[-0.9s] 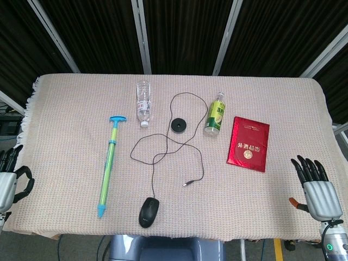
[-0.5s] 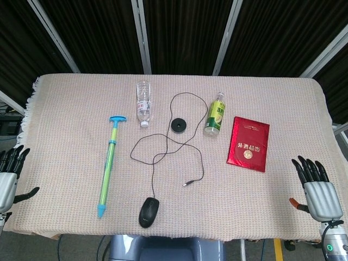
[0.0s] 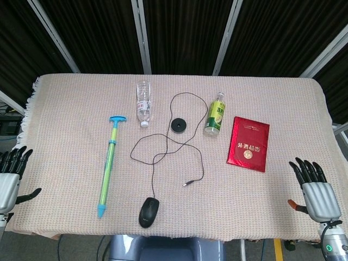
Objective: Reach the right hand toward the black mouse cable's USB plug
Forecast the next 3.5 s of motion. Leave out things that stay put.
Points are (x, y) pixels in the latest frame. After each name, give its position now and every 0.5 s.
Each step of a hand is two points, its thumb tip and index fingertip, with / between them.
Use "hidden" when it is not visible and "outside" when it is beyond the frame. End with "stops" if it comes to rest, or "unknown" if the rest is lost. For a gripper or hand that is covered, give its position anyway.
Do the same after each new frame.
black mouse cable's USB plug: (188, 183) (188, 183) (188, 183) (188, 183) (188, 183) (188, 184) (186, 185) (186, 172)
right robot hand: (288, 201)/(289, 162) (264, 191)/(263, 172) (228, 192)/(227, 179) (205, 192)/(203, 179) (194, 189)/(192, 179) (190, 187)/(188, 181) (187, 188)/(186, 183) (186, 174)/(187, 170)

